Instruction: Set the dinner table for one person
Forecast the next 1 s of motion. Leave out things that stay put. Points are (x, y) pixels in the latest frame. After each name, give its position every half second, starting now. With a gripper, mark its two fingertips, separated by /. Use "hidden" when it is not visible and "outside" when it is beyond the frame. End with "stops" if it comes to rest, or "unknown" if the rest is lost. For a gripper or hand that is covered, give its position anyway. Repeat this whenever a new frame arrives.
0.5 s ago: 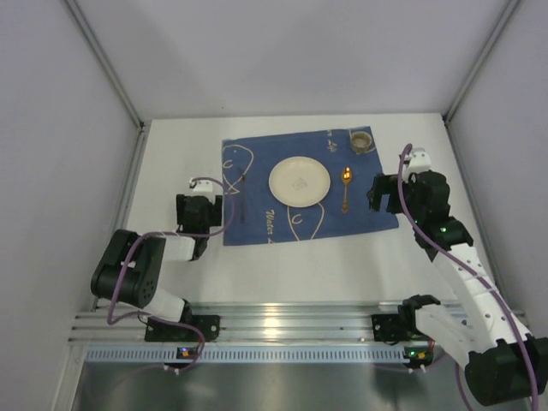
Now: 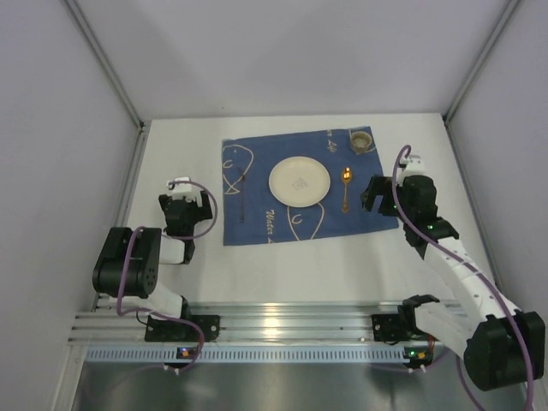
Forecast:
robot's right gripper: (363, 195)/(391, 196) (369, 211)/(398, 206) (379, 193)/(409, 192)

